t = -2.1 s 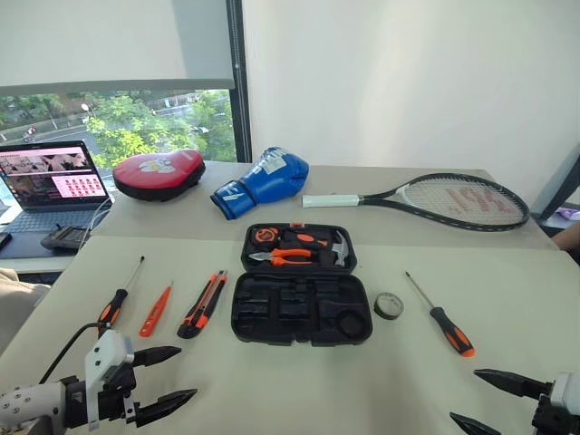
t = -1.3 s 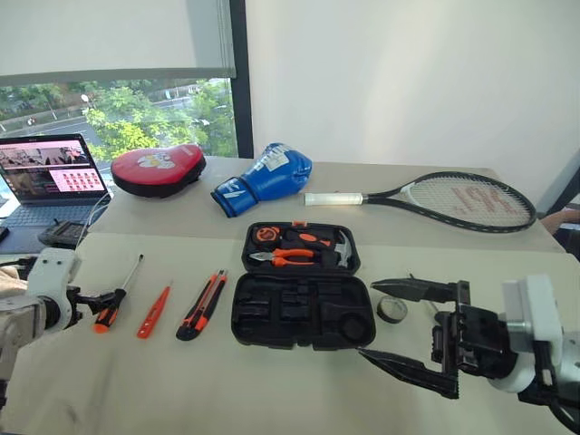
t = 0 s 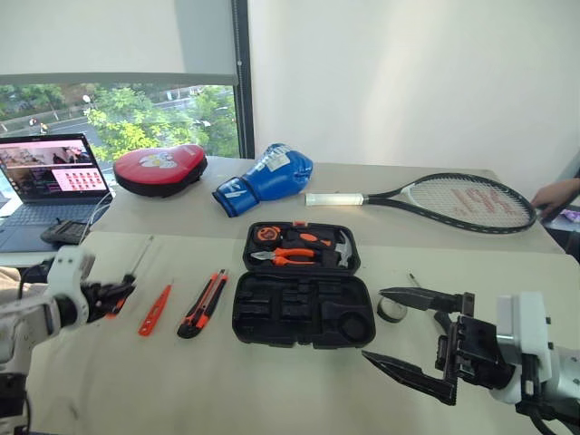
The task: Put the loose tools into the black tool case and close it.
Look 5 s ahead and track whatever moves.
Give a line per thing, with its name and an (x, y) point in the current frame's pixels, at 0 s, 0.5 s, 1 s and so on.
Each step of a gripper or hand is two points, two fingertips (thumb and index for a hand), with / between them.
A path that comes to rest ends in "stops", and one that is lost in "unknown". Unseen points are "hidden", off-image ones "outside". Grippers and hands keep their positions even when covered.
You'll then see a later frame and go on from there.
black and orange screwdriver: (125, 285) (270, 273) (280, 277) (279, 276) (282, 278) (279, 278) (279, 278) (270, 278) (273, 279) (266, 281) (271, 279)
black and orange screwdriver: (450, 325) (447, 324) (450, 324) (455, 325) (456, 326) (451, 324) (449, 324) (347, 279) (323, 289) (316, 292) (319, 292)
black tool case: (303, 288) (301, 288) (302, 286) (302, 284) (304, 284) (302, 285) (302, 285) (292, 284) stops
left gripper: (133, 285)/(135, 288) (267, 274)/(268, 281) (276, 262)/(274, 274) (278, 241)/(275, 263) (296, 273)/(287, 294) (300, 278)/(303, 292) (303, 292)/(310, 329) (261, 276)/(270, 306) (227, 280)/(237, 311) stops
right gripper: (379, 291)/(362, 352) (390, 298)/(367, 353) (410, 304)/(381, 356) (416, 306)/(385, 359) (432, 300)/(397, 338) (459, 313)/(426, 331) (456, 321)/(440, 329) (343, 275)/(336, 285) (333, 285)/(327, 294) (331, 286)/(324, 297) (307, 263)/(328, 289)

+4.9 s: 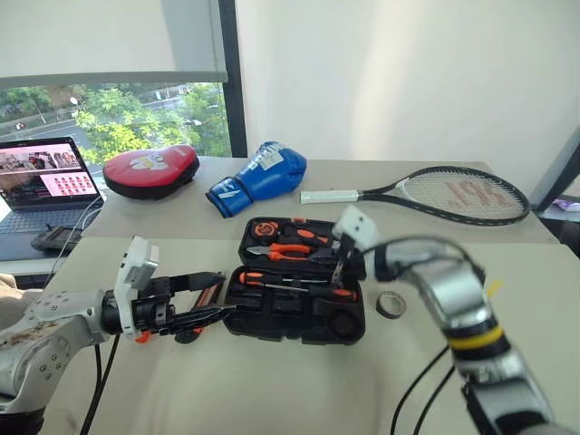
orange voltage tester pen: (152, 316) (146, 319) (149, 316) (165, 300) (181, 285) (222, 281) (195, 288) (158, 305) stops
left gripper: (226, 277)/(237, 308) (211, 276)/(225, 300) (175, 267)/(197, 278) (180, 275)/(193, 282) (185, 283)/(190, 287) (214, 286)/(218, 292) (193, 291)/(197, 295) (158, 305)/(163, 310) (147, 302)/(162, 316) (154, 288)/(169, 308) (146, 289)/(166, 306)
right gripper: (308, 257)/(333, 284) (303, 282)/(304, 305) (306, 274)/(297, 290) (323, 280)/(312, 313) (340, 286)/(328, 336) (348, 294)/(334, 346) (347, 302)/(333, 357) (343, 306)/(329, 360) stops
hand on the right: outside (552, 187)/(557, 195) (525, 210)/(528, 217) (531, 215)/(534, 221) (537, 220)/(540, 226) outside outside outside outside outside outside

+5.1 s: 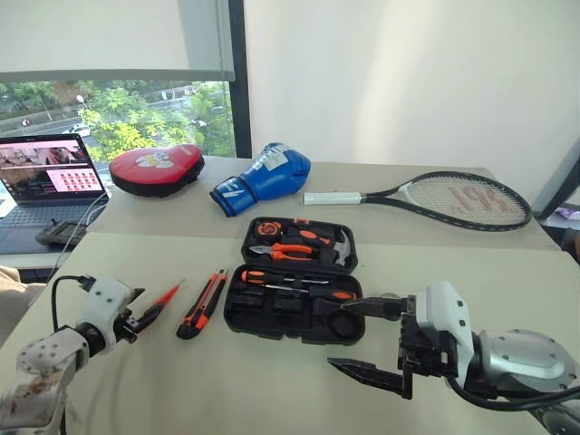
orange voltage tester pen: (157, 308) (166, 295) (181, 276) (251, 254) (271, 294) (273, 295) (273, 295) (274, 295) (277, 295) (275, 298) (272, 299)
orange and black utility knife: (202, 306) (204, 305) (208, 303) (210, 304) (205, 308) (210, 305) (210, 305) (209, 305) (214, 304) (213, 307) (208, 310)
left gripper: (145, 289)/(165, 305) (155, 283)/(170, 291) (176, 276)/(184, 281) (239, 253)/(242, 264) (262, 286)/(260, 298) (265, 288)/(262, 299) (269, 274)/(268, 289) (274, 260)/(275, 278) (264, 275)/(266, 278) (271, 293)/(272, 296) (253, 294)/(254, 297)
right gripper: (340, 306)/(327, 360) (340, 308)/(327, 361) (341, 309)/(328, 363) (349, 310)/(333, 363) (365, 315)/(344, 365) (364, 314)/(342, 364) (364, 314)/(342, 365) (364, 315)/(343, 366) (363, 312)/(341, 362) (362, 308)/(339, 359) (357, 308)/(335, 360)

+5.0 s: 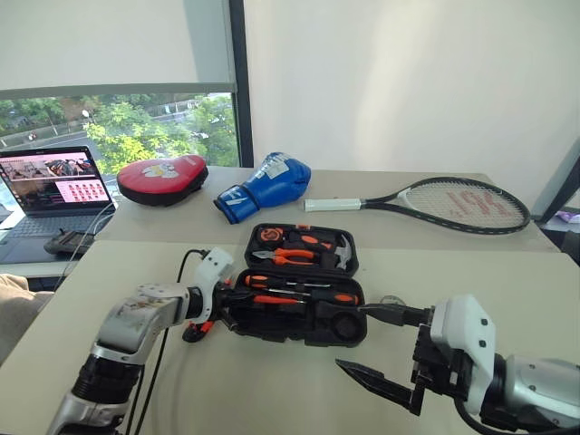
orange and black utility knife: (208, 310) (208, 310) (210, 308) (210, 311) (209, 314) (204, 317) (205, 311) (208, 310) (238, 308) (268, 307) (282, 317)
left gripper: (253, 294)/(254, 297) (251, 300)/(252, 304) (260, 277)/(261, 280) (258, 290)/(259, 294) (253, 298)/(253, 303) (243, 295)/(244, 299) (233, 261)/(236, 264) (205, 305)/(219, 312) (230, 300)/(236, 315) (255, 295)/(252, 317) (264, 306)/(260, 325)
right gripper: (357, 308)/(335, 360) (352, 306)/(330, 358) (350, 304)/(328, 355) (349, 305)/(328, 357) (348, 306)/(328, 359) (345, 307)/(326, 362) (345, 302)/(327, 357) (343, 299)/(327, 353) (351, 303)/(334, 355) (360, 307)/(341, 358) (369, 311)/(348, 361)
hand on the right: outside outside outside outside outside outside outside (543, 212)/(553, 223) outside outside (563, 214)/(571, 227)

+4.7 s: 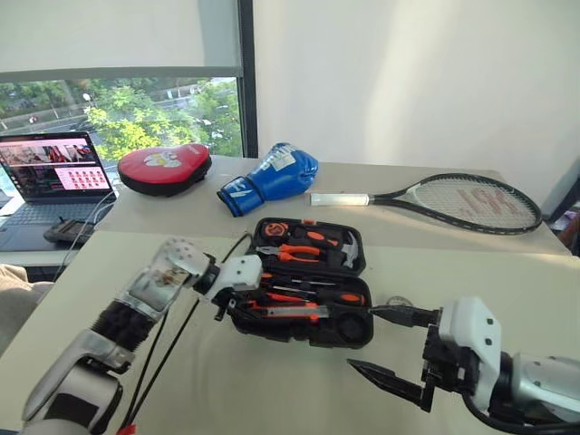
orange and black utility knife: (282, 312) (282, 320) (282, 320) (281, 321) (281, 321) (279, 322) (277, 322) (278, 322) (280, 322) (276, 321) (274, 322)
roll of black tape: (399, 309) (396, 308) (397, 308) (397, 309) (397, 310) (395, 308) (387, 304) (364, 315) (351, 324) (346, 326) (344, 325)
left gripper: (264, 302)/(259, 321) (265, 309)/(261, 328) (281, 286)/(282, 291) (281, 281)/(282, 289) (280, 277)/(283, 286) (283, 286)/(287, 314) (277, 292)/(286, 328) (268, 297)/(278, 329) (263, 297)/(274, 331) (230, 241)/(253, 247) (246, 240)/(255, 245)
right gripper: (367, 310)/(346, 360) (370, 312)/(349, 362) (372, 313)/(349, 362) (391, 306)/(363, 342) (411, 300)/(377, 322) (408, 299)/(382, 319) (390, 304)/(378, 317) (365, 318)/(359, 327) (352, 324)/(345, 338) (367, 256)/(342, 276) (343, 250)/(333, 260)

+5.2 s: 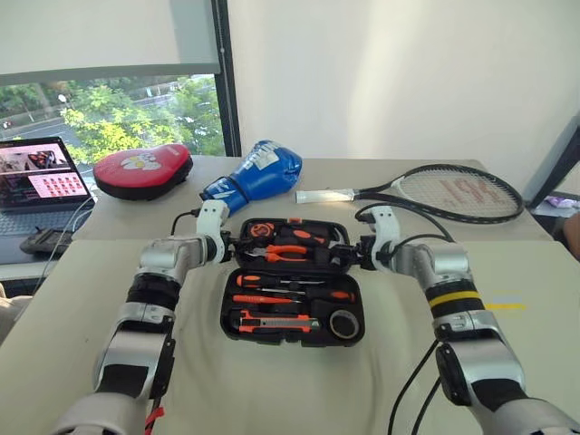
black tool case: (293, 285) (293, 283) (300, 276) (296, 312) (297, 312) (296, 285) (295, 280) (295, 280) (295, 280) (292, 280) (287, 279)
left gripper: (253, 240)/(256, 245) (245, 239)/(247, 244) (237, 237)/(237, 243) (203, 275)/(216, 296) (225, 258)/(230, 266) (263, 260)/(267, 266) (276, 278)/(279, 295) (279, 280)/(282, 297) (279, 281)/(283, 298) (279, 282)/(283, 300) (280, 285)/(283, 303)
right gripper: (333, 247)/(330, 253) (349, 247)/(345, 251) (364, 249)/(361, 253) (392, 307)/(378, 337) (352, 382)/(348, 388) (350, 304)/(347, 311) (325, 298)/(306, 324) (332, 300)/(309, 319) (330, 305)/(311, 319) (324, 305)/(309, 317) (317, 301)/(300, 312)

